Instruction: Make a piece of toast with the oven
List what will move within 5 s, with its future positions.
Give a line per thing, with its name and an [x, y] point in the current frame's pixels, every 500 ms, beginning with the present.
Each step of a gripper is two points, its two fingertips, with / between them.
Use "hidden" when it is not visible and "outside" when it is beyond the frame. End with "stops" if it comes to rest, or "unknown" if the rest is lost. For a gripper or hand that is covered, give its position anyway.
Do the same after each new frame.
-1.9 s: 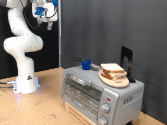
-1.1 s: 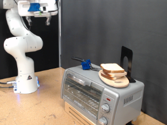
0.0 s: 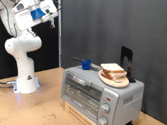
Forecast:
glass oven door with handle: [82, 94] [82, 94] [82, 94] [82, 94] [82, 94] [82, 94] [82, 94] [82, 94] [82, 94] [81, 94] [78, 96]
gripper: [37, 36]/[52, 29] [43, 39]/[56, 30] [49, 46]/[60, 36] [52, 49]/[62, 37] [58, 57]/[70, 46] [63, 58]/[74, 47] [63, 62]/[74, 50] [62, 71]/[74, 60] [61, 80]/[72, 69] [58, 87]/[70, 77] [52, 90]/[65, 79]

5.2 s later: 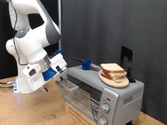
glass oven door with handle: [76, 97] [73, 100] [71, 104] [68, 108] [66, 112] [65, 116] [65, 119] stops
gripper: [48, 91]/[61, 81] [40, 94]/[55, 85] [36, 102]/[52, 93] [32, 109]/[49, 101] [28, 115]/[45, 107] [26, 123]/[43, 115] outside/[41, 121] outside/[37, 122] outside/[28, 118] [23, 117]/[37, 105] [29, 101]/[40, 87]

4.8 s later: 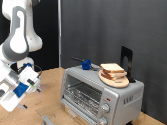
gripper: [27, 107]/[39, 93] [31, 92]/[41, 77] [38, 85]/[47, 70] [50, 72]/[57, 59] [59, 64]/[63, 51] [68, 51]/[69, 41] [71, 46]/[72, 37] [76, 41]/[78, 34] [74, 42]/[79, 37] [75, 45]/[81, 39] [77, 46]/[83, 41]

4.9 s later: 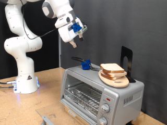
gripper: [76, 46]/[82, 41] [80, 49]/[85, 44] [82, 54]/[87, 49] [82, 59]/[86, 55] [83, 62]/[87, 59] [84, 65]/[87, 61] [84, 66]/[88, 62] stops

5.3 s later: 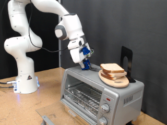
spatula with blue grip block: [87, 65] [87, 65] [87, 65] [87, 65] [88, 64] [88, 61] [89, 58] [88, 55] [81, 53] [72, 55] [67, 57]
gripper: [85, 67]/[87, 64] [83, 68]/[88, 64] [84, 68]/[88, 63] [84, 68]/[88, 63] [86, 66]/[88, 64] [86, 66]/[88, 64] [87, 60]/[89, 58] [86, 57]/[88, 55] [78, 55]/[80, 53] [67, 58]/[71, 55] [62, 60]/[65, 57]

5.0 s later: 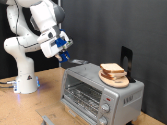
spatula with blue grip block: [67, 57] [67, 58] [67, 63] [69, 63] [72, 63] [75, 65] [76, 65] [78, 64] [79, 65] [80, 66] [78, 65]
gripper: [62, 60]/[65, 57] [63, 60]/[66, 58] [64, 67]/[66, 64] [66, 66]/[68, 64] [69, 66]/[70, 64] [72, 67]/[73, 65] [75, 67]/[76, 65] [76, 65]/[76, 63] [77, 68]/[78, 65] [78, 69]/[79, 66] [75, 69]/[76, 66]

